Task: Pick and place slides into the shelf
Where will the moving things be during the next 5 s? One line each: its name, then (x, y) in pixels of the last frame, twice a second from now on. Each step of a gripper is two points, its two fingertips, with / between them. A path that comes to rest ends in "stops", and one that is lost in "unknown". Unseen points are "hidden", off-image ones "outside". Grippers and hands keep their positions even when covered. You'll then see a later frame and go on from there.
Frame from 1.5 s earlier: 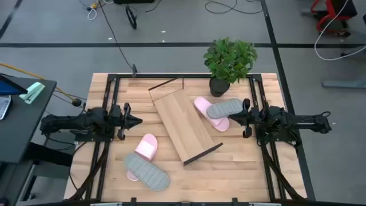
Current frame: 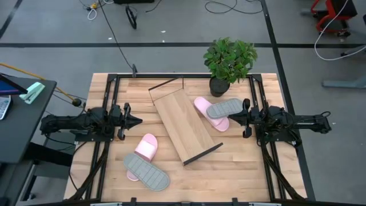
robot's left gripper: (142, 121)/(142, 122) (142, 121)/(142, 122) (142, 121)/(142, 122) (142, 121)/(142, 122) (142, 121)/(142, 122) (142, 121)/(142, 122) (142, 121)/(142, 122) (142, 121)/(142, 121) (142, 115)/(142, 115) (142, 113)/(142, 113) (141, 112)/(141, 112)
robot's right gripper: (228, 117)/(228, 116) (228, 117)/(228, 116) (228, 117)/(228, 116) (228, 117)/(228, 116) (228, 117)/(228, 116) (228, 117)/(228, 116) (228, 117)/(228, 116) (229, 113)/(229, 113) (230, 109)/(230, 109) (232, 107)/(232, 107) (252, 105)/(252, 104)

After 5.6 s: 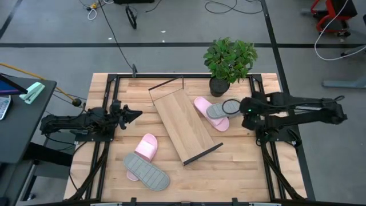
gray slide sandal: (226, 108) (226, 108) (226, 108) (226, 108) (226, 108) (226, 108) (225, 107) (223, 105) (209, 107) (195, 109) (191, 112)
robot's right gripper: (243, 116)/(245, 109) (233, 119)/(236, 109) (222, 121)/(223, 111) (216, 122)/(217, 112) (215, 118)/(217, 110) (215, 116)/(217, 111) (216, 114)/(217, 113) (216, 109)/(217, 108) (198, 100)/(198, 99) (193, 103)/(193, 102) (204, 107)/(204, 107)

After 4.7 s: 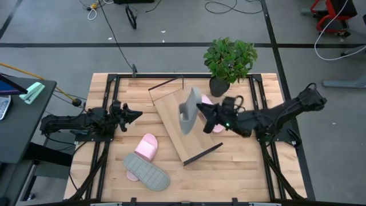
gray slide sandal: (190, 110) (192, 113) (186, 108) (179, 104) (173, 100) (172, 100) (171, 99) (170, 96) (169, 93) (169, 92) (171, 90)
robot's left gripper: (142, 113)/(142, 114) (142, 113)/(142, 113) (142, 118)/(142, 118) (142, 120)/(142, 120) (143, 123)/(142, 121) (144, 121)/(142, 114) (144, 116)/(142, 109) (151, 115)/(148, 108) (158, 112)/(155, 106) stops
robot's right gripper: (198, 104)/(198, 104) (206, 104)/(206, 104) (201, 98)/(201, 98) (188, 93)/(188, 93) (186, 91)/(186, 91) (185, 90)/(185, 91) (185, 90)/(185, 90) (184, 87)/(184, 87) (184, 85)/(184, 85) (185, 84)/(185, 84) (187, 82)/(187, 82)

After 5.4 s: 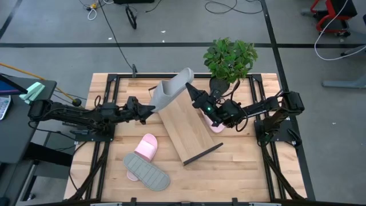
gray slide sandal: (170, 90) (169, 90) (167, 90) (165, 94) (165, 101) (164, 107) (168, 108) (170, 105) (170, 101) stops
robot's left gripper: (156, 109)/(155, 107) (156, 107)/(155, 106) (152, 104)/(152, 103) (147, 109)/(147, 108) (149, 117)/(149, 116) (151, 120)/(152, 119) (155, 120)/(155, 119) (157, 116)/(157, 116) (157, 113)/(157, 112) (156, 114)/(157, 113) (155, 117)/(158, 115)
robot's right gripper: (186, 84)/(187, 84) (185, 87)/(185, 86) (180, 96)/(181, 93) (195, 97)/(197, 94) stops

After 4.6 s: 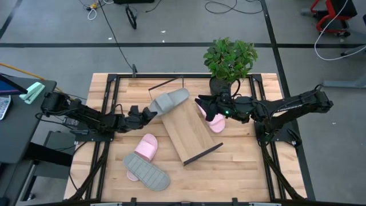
robot's left gripper: (156, 114)/(157, 113) (155, 117)/(158, 114) (155, 116)/(158, 112) (155, 114)/(158, 110) (156, 115)/(159, 111) (154, 120)/(160, 115) (156, 121)/(160, 117) (152, 136)/(153, 131) (125, 140)/(131, 141) (119, 144)/(126, 149) (122, 146)/(128, 153)
robot's right gripper: (195, 100)/(198, 96) (195, 100)/(198, 97) (195, 100)/(198, 97) (195, 101)/(198, 97) (195, 101)/(198, 98) (194, 103)/(197, 99) (194, 106)/(197, 102) (194, 122)/(195, 118) (196, 131)/(196, 125) stops

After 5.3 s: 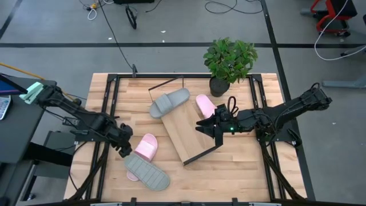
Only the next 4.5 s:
gray slide sandal: (147, 172) (147, 172) (148, 173) (149, 175) (149, 159) (150, 144) (158, 119) (162, 113) stops
robot's left gripper: (123, 147)/(129, 155) (128, 151)/(133, 159) (130, 155)/(135, 163) (131, 157)/(135, 163) (129, 162)/(130, 163) (125, 148)/(125, 148) (135, 124)/(136, 123) (138, 120)/(138, 119) stops
robot's right gripper: (196, 129)/(196, 124) (196, 129)/(196, 124) (196, 129)/(196, 124) (196, 129)/(197, 124) (196, 128)/(197, 124) (196, 131)/(196, 126) (189, 125)/(190, 116) (185, 125)/(182, 115) (179, 123)/(175, 112) (173, 118)/(170, 107)

